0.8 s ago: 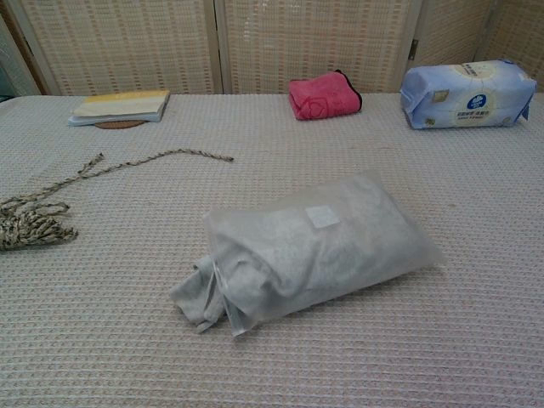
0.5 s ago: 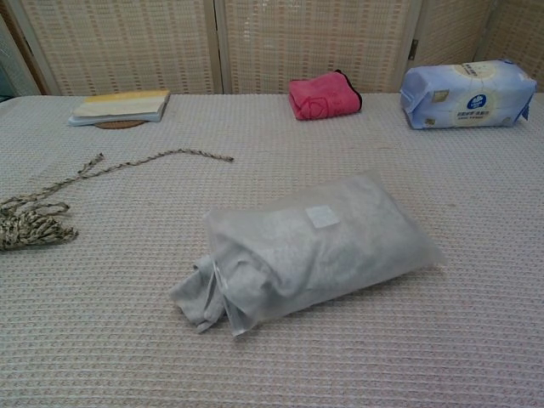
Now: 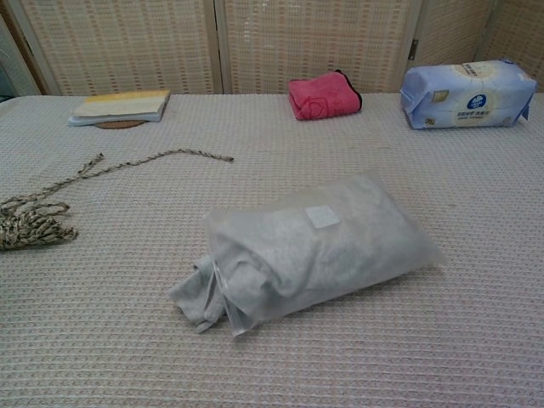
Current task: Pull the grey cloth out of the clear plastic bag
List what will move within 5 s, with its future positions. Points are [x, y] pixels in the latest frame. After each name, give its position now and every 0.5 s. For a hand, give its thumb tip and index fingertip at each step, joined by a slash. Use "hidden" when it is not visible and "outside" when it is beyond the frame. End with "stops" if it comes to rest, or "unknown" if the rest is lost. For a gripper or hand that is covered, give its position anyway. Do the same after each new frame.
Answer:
left robot hand: outside [65, 365]/[67, 312] [124, 355]/[127, 315] [178, 355]/[177, 318] [205, 348]/[198, 319] [214, 333]/[202, 313] [204, 315]/[192, 309] [197, 307]/[186, 307] [193, 307]/[181, 307] [190, 307]/[177, 306] [189, 304]/[176, 303]

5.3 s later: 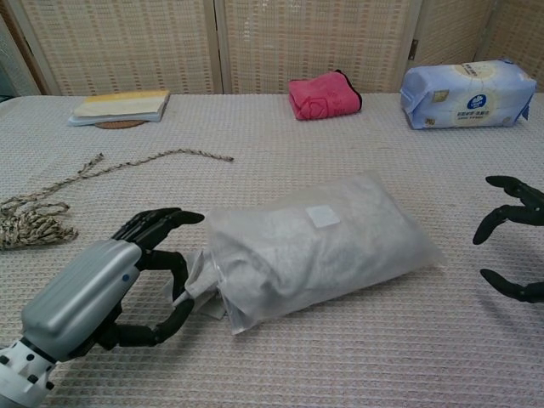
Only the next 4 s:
grey cloth: [303, 252] [303, 252] [303, 252] [304, 251] [301, 252] [270, 253] [235, 254] stops
clear plastic bag: [316, 249] [316, 249] [315, 248] [317, 248] [351, 241] [407, 224] [463, 208] [474, 214] [472, 221]
left robot hand: [190, 300]/[177, 301] [189, 294]/[176, 294] [188, 292]/[175, 292] [184, 286]/[172, 285] [142, 260]/[131, 260] [79, 230]/[67, 230] [25, 204]/[11, 204] [31, 202]/[18, 202] outside
right robot hand: [482, 272]/[476, 242] [441, 271]/[441, 248] [432, 255]/[436, 247] [434, 250]/[439, 245] [472, 231]/[476, 226] outside outside outside outside

